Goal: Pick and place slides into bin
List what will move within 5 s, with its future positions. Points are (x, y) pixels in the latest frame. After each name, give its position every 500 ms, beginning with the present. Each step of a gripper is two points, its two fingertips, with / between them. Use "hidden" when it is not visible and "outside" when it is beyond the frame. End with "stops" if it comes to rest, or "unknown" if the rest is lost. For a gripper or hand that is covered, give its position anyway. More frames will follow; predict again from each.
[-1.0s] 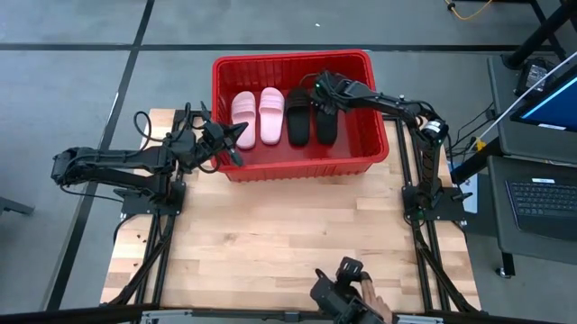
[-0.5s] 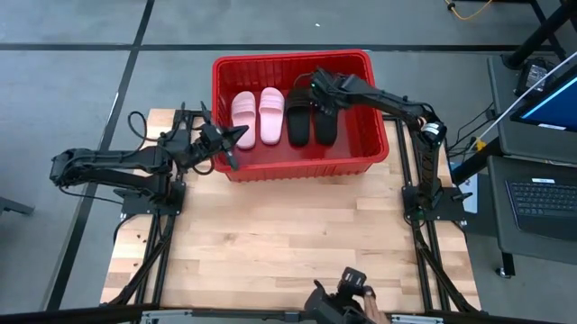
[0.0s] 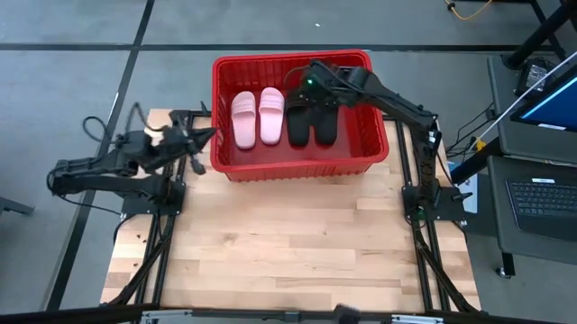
left gripper: (216, 129)/(215, 131) (210, 149)/(209, 151) (218, 161)/(217, 163) (223, 166)/(222, 167) stops
right gripper: (312, 102)/(312, 109) (292, 136)/(292, 141) (279, 173)/(279, 175) (294, 186)/(294, 187) (340, 182)/(340, 184) (371, 177)/(371, 181) (380, 193)/(382, 198) (378, 196)/(380, 200) stops

